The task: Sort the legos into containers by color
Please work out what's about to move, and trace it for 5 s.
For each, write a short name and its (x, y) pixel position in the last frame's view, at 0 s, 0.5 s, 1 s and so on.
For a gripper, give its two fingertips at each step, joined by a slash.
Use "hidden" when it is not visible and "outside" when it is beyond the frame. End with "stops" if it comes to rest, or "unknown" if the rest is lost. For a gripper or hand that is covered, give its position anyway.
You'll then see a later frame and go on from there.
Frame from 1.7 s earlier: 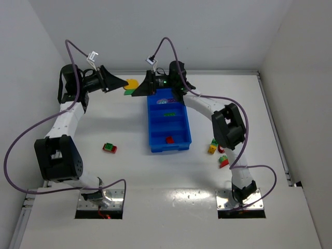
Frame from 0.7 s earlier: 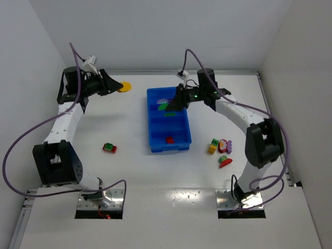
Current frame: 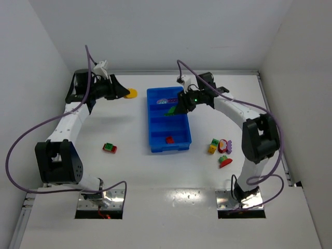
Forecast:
yellow round lego: (130, 93) (130, 94) (131, 94) (158, 110) (164, 118) (165, 122) (160, 126) stops
robot's left gripper: (125, 92)/(130, 91) (125, 92)/(130, 92) (126, 92)/(131, 92) (155, 104)/(159, 107) (161, 113)/(165, 116) (163, 116)/(167, 121) (159, 102)/(169, 112) (111, 106)/(129, 112) (105, 133)/(118, 140) (103, 143)/(114, 149) (105, 146)/(114, 151)
robot's right gripper: (175, 112)/(178, 110) (173, 110)/(177, 109) (171, 109)/(179, 106) (179, 90)/(192, 85) (203, 91)/(218, 87) (209, 92)/(225, 88) (209, 94)/(225, 90) (202, 101)/(215, 94) (195, 107)/(207, 97) (197, 111)/(208, 100) (197, 111)/(209, 100)

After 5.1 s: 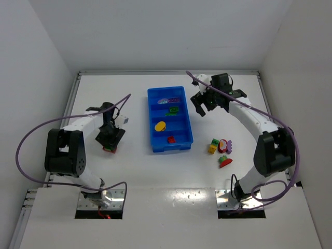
small green lego brick: (108, 147) (110, 145) (112, 130) (122, 108) (127, 110) (126, 107) (126, 108) (126, 107) (115, 99) (107, 92) hidden
long red lego brick: (110, 149) (112, 147) (115, 132) (126, 107) (131, 109) (131, 106) (131, 106) (133, 107) (138, 106) (148, 104) (173, 101)
robot's left gripper: (105, 146)/(115, 151) (109, 145)/(114, 147) (111, 126)/(116, 128) (121, 106)/(124, 105) (128, 109)/(128, 106) (128, 106)/(127, 103) (128, 107)/(128, 104) (129, 108)/(129, 105) (120, 104)/(120, 101) (108, 87)/(112, 85) (136, 90)/(141, 92)
robot's right gripper: (197, 111)/(209, 100) (196, 112)/(207, 101) (190, 111)/(201, 101) (160, 108)/(165, 94) (142, 116)/(145, 101) (133, 116)/(135, 101) (131, 115)/(133, 103) (131, 112)/(131, 106) (134, 113)/(135, 107) (145, 109)/(146, 103) (173, 105)/(177, 100)

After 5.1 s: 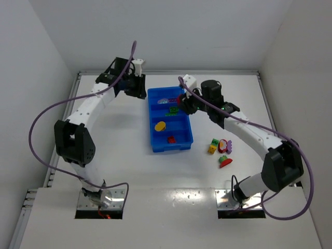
small green lego brick: hidden (159, 107) (161, 113) stops
long red lego brick: (179, 100) (196, 99) (197, 100) (189, 110) (181, 124) (179, 134) (180, 140) stops
robot's left gripper: (141, 94)/(146, 95) (158, 106)/(163, 108) (158, 109)/(165, 111) (154, 103)/(165, 105) (123, 73)/(138, 72) (119, 82)/(134, 79) (118, 82)/(134, 79) (124, 77)/(139, 77) (151, 90)/(165, 96) (158, 97)/(171, 103) (160, 98)/(173, 105)
robot's right gripper: (178, 106)/(182, 101) (195, 103)/(200, 100) (195, 105)/(200, 102) (190, 112)/(194, 108) (181, 131)/(182, 126) (181, 141)/(180, 136) (180, 143)/(179, 132) (176, 118)/(181, 107) (206, 128)/(215, 121) (225, 153)/(229, 140) (227, 154)/(231, 143)

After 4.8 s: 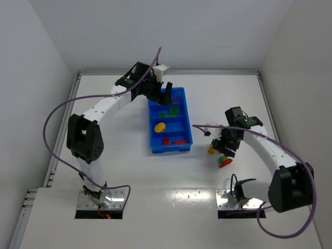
yellow lego with small green block: (212, 149) (212, 149) (212, 149) (212, 149) (212, 150) (212, 149) (212, 149) (212, 149) (212, 147) (207, 139) (194, 103)
long green lego brick: (215, 142) (215, 142) (215, 142) (215, 142) hidden (216, 144) (216, 144) (215, 143) (214, 141) (206, 132) (190, 101)
robot's left gripper: (159, 96)/(172, 103) (170, 101)/(181, 108) (197, 122)/(203, 135) (209, 132)/(212, 147) (220, 140)/(220, 151) (219, 135)/(219, 144) (219, 135)/(219, 144) (217, 138)/(217, 145) (218, 140)/(218, 143) (205, 130)/(206, 132) (193, 97)/(195, 98)
robot's right gripper: (226, 155)/(229, 143) (232, 126)/(243, 119) (256, 118)/(271, 119) (262, 129)/(276, 130) (263, 133)/(276, 134) (261, 135)/(274, 137) (262, 137)/(275, 139) (263, 138)/(275, 140) (264, 138)/(276, 141) (254, 134)/(265, 136) (235, 121)/(245, 118)

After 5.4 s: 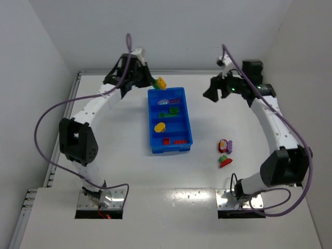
yellow lego with small green block: (161, 83) (123, 92) (119, 97) (121, 97) (124, 102) (124, 103) (130, 101) (143, 96) (158, 93) (171, 91) (173, 90)
long green lego brick: (156, 85) (118, 95) (114, 101) (117, 103) (119, 105) (118, 106) (118, 107) (119, 107) (141, 107) (162, 107) (163, 110)
robot's left gripper: (153, 81)/(155, 81) (113, 91)/(115, 90) (110, 97)/(111, 96) (113, 99)/(115, 98) (115, 102)/(117, 101) (115, 102)/(116, 101) (106, 105)/(108, 104) (108, 106)/(110, 105) (148, 98)/(149, 97) (160, 104)/(161, 104) (158, 103)/(166, 101)
robot's right gripper: (204, 94)/(213, 87) (146, 88)/(151, 77) (123, 103)/(126, 92) (118, 103)/(120, 91) (119, 100)/(120, 96) (119, 100)/(120, 96) (122, 94)/(124, 90) (139, 87)/(140, 83) (157, 89)/(159, 85) (166, 84)/(169, 80) (168, 84)/(171, 80)

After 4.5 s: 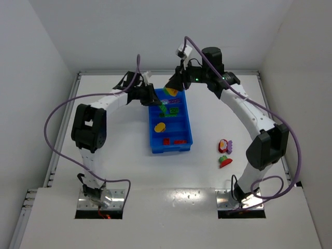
yellow lego with small green block: (171, 91) (173, 90) (166, 92) (140, 96) (133, 103) (133, 102) (133, 101) (134, 101) (135, 101) (134, 104) (132, 106)
robot's left gripper: (160, 104)/(162, 104) (158, 103)/(166, 101) (138, 90)/(145, 89) (124, 101)/(126, 100) (124, 104)/(126, 105) (128, 104)/(128, 106) (129, 105)/(130, 107) (130, 106)/(130, 107) stops
robot's right gripper: (167, 84)/(169, 80) (168, 84)/(171, 80) (163, 86)/(165, 82) (136, 89)/(137, 87) (130, 96)/(131, 94) (130, 95)/(130, 93) (130, 95)/(130, 93) (131, 94)/(132, 93) (132, 94)/(132, 94) (131, 98)/(131, 97) (129, 100)/(130, 99)

